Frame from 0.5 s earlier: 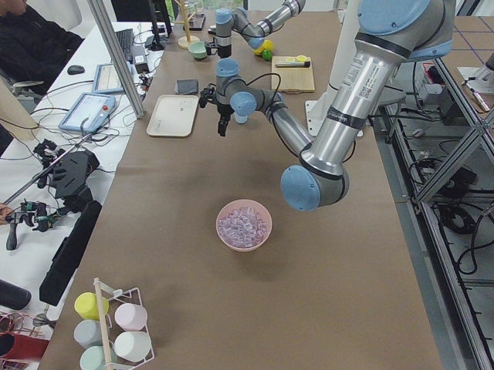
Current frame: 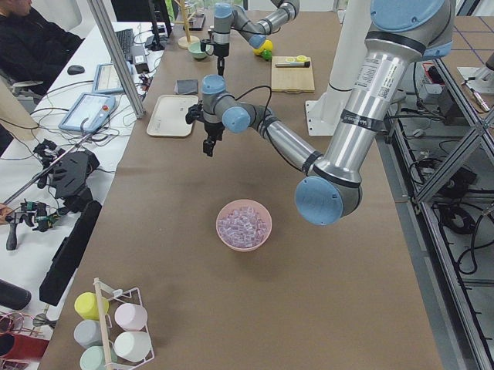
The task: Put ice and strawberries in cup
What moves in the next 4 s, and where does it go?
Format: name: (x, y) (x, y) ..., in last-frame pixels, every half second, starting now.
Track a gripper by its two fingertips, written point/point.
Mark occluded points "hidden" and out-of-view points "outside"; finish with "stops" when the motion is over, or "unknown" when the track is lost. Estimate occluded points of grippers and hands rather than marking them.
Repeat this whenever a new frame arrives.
robot's left gripper: (211, 155)/(220, 141) (209, 163)/(218, 148) (208, 164)/(218, 149) (208, 164)/(218, 149) (203, 169)/(212, 154) (179, 185)/(190, 167) (167, 217)/(181, 195) (185, 247)/(197, 222) (185, 258)/(196, 233)
robot's right gripper: (221, 82)/(221, 80) (235, 94)/(235, 91) (239, 101)/(239, 98) (241, 105)/(241, 101) (239, 96)/(239, 88) (232, 52)/(231, 45) (236, 20)/(234, 14) (244, 3)/outside (245, 3)/outside

